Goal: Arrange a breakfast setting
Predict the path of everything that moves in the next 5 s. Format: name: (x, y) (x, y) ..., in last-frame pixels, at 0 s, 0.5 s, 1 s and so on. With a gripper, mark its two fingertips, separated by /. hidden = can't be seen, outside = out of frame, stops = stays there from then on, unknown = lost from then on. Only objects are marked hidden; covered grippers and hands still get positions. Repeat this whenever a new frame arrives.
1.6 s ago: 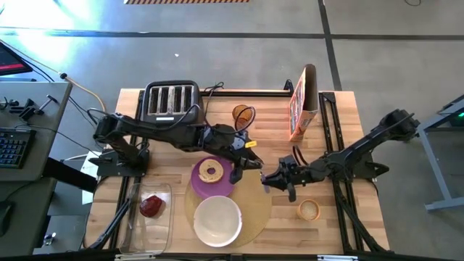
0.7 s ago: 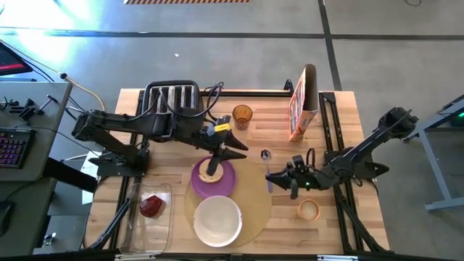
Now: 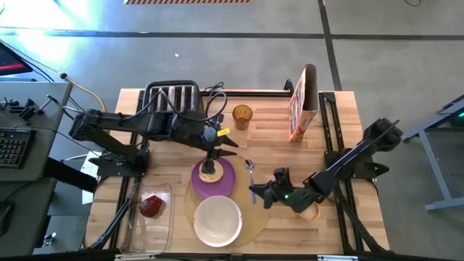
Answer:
spoon with purple handle: (252, 181) (251, 193) (250, 204) (251, 212) (251, 214) stops
robot's left gripper: (238, 147)/(236, 153) (223, 142)/(222, 148) (222, 142)/(221, 148) stops
robot's right gripper: (249, 188)/(249, 188) (247, 201)/(247, 201) (248, 211)/(248, 211) (247, 221)/(247, 221) stops

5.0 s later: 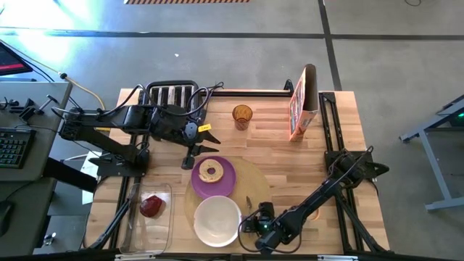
robot's left gripper: (220, 144)/(219, 150) (220, 144)/(219, 150) (219, 144)/(217, 150) (218, 145)/(217, 151) (218, 145)/(216, 151) (217, 143)/(217, 149) (199, 148)/(199, 153) (195, 150)/(196, 155) (192, 151)/(192, 156) (193, 154)/(192, 159) (187, 159)/(186, 164)
robot's right gripper: (248, 224)/(248, 224) (247, 223)/(248, 223) (245, 222)/(248, 222) (245, 222)/(249, 222) (253, 210)/(257, 209) (275, 179)/(280, 177) (287, 163)/(291, 161) (294, 152)/(298, 149) (294, 153)/(297, 152) (292, 151)/(295, 150) (292, 150)/(295, 148)

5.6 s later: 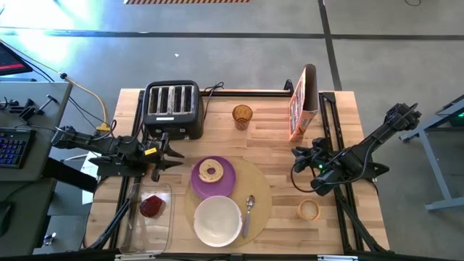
robot's right gripper: (292, 150)/(295, 149) (292, 153)/(295, 152) (292, 147)/(296, 146) (289, 149)/(293, 148) (288, 150)/(293, 150) (285, 148)/(297, 149) (285, 144)/(301, 147) (289, 139)/(306, 142) (290, 128)/(307, 130) (292, 123)/(308, 125) (296, 123)/(306, 124)

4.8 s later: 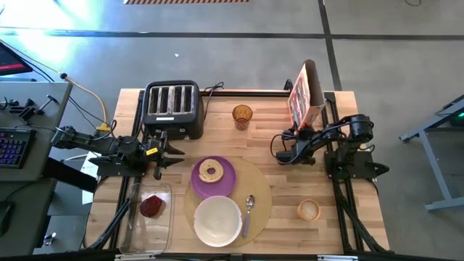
orange Cheerios cereal box: (305, 98) (308, 99) (309, 99) (308, 100) (301, 100) (295, 99) (279, 109) (263, 125) (254, 147) (250, 170) (251, 186)
robot's right gripper: (295, 122)/(308, 124) (297, 124)/(305, 125) (298, 125)/(305, 126) (298, 127)/(305, 127) (296, 131)/(303, 130) (293, 131)/(300, 129) (286, 140)/(293, 135) (283, 151)/(289, 144) (284, 160)/(287, 151) (285, 166)/(286, 157) (284, 166)/(283, 158)

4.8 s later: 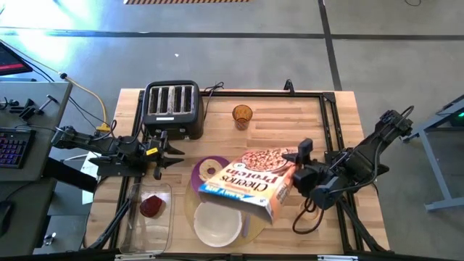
robot's right gripper: (284, 167)/(283, 158) (284, 166)/(282, 159) (279, 164)/(275, 160) (277, 162)/(272, 159) (274, 161)/(269, 159) (269, 160)/(264, 159) (267, 161)/(262, 161) (266, 165)/(262, 165) (266, 162)/(261, 163) (265, 157)/(260, 158) (264, 158)/(260, 158)

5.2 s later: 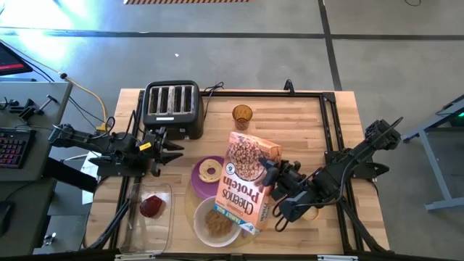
orange Cheerios cereal box: (248, 182) (249, 179) (253, 180) (254, 188) (254, 193) (252, 196) (248, 194) (240, 191) (231, 188) (228, 172) (232, 149)
robot's right gripper: (264, 158)/(261, 158) (267, 156)/(266, 155) (273, 155)/(271, 155) (275, 162)/(274, 161) (280, 168)/(279, 166) (283, 176)/(282, 173) (281, 179)/(280, 176) (275, 184)/(274, 180) (263, 186)/(263, 184) (256, 178)/(256, 176) (262, 148)/(263, 147)

